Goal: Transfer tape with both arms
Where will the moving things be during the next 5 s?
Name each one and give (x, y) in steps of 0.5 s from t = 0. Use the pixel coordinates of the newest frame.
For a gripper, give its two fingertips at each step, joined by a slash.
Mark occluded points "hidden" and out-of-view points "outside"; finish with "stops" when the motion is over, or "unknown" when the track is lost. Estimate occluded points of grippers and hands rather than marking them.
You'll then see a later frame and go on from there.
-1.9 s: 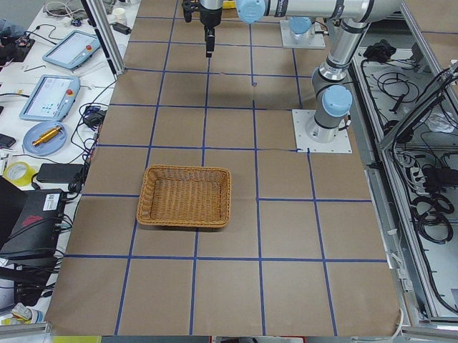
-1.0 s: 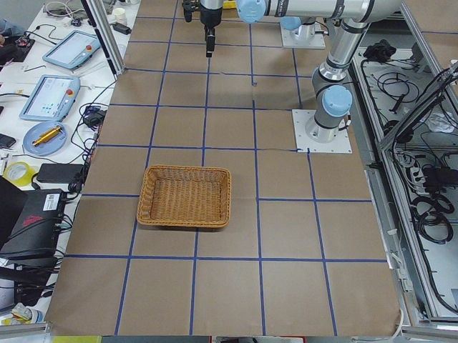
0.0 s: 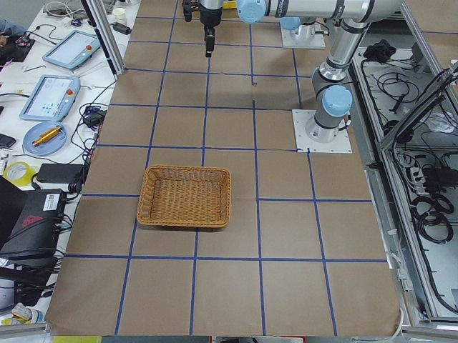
robot's right gripper: outside outside (236, 0)/outside (234, 0)/outside (232, 1)/outside (231, 1)/outside outside outside (210, 1)/outside (199, 37)/(201, 35) (191, 61)/(193, 59)

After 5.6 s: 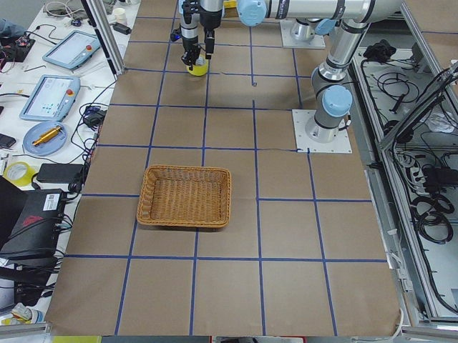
yellow tape roll: (198, 66) (198, 68) (198, 69) (198, 69) (198, 69) (198, 69) (197, 69) (192, 68) (188, 91) (184, 131) (182, 169)
robot's left gripper: (208, 59)/(207, 45) (209, 60)/(207, 45) (208, 61)/(207, 46) (205, 56)/(205, 42) (201, 66)/(202, 54) (197, 79)/(197, 67) (198, 80)/(198, 71) (196, 75)/(196, 72) (182, 86)/(182, 82) (177, 137)/(177, 133) (176, 190)/(178, 185)
robot's right gripper: (193, 71)/(195, 69) (191, 70)/(199, 64) (186, 33)/(194, 25) outside outside outside stops

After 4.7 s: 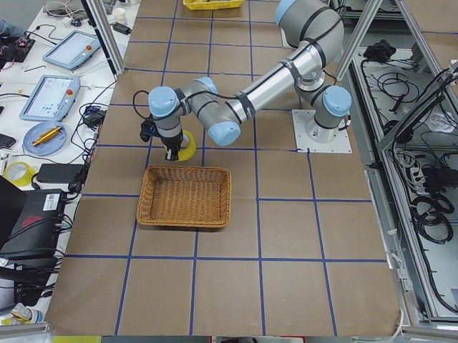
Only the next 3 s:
yellow tape roll: (182, 146) (181, 183) (181, 189) (181, 191) stops
robot's left gripper: (177, 159)/(178, 155) (174, 199)/(176, 194) (172, 201)/(175, 194) (170, 142)/(178, 124) (192, 79)/(195, 64) (209, 53)/(210, 40) (209, 54)/(209, 40)

